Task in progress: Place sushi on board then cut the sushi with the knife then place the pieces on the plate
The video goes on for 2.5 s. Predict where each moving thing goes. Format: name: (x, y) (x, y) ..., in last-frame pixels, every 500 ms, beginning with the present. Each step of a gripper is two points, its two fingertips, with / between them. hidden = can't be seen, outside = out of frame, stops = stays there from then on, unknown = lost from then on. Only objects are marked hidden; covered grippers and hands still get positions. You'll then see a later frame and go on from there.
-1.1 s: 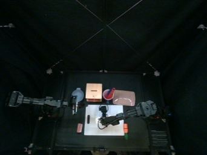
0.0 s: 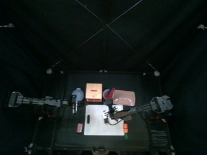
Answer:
right gripper: (105, 114)/(112, 112) (107, 102)/(113, 102) (108, 90)/(114, 93) (109, 84)/(114, 88) (108, 85)/(114, 89) (107, 87)/(113, 90)

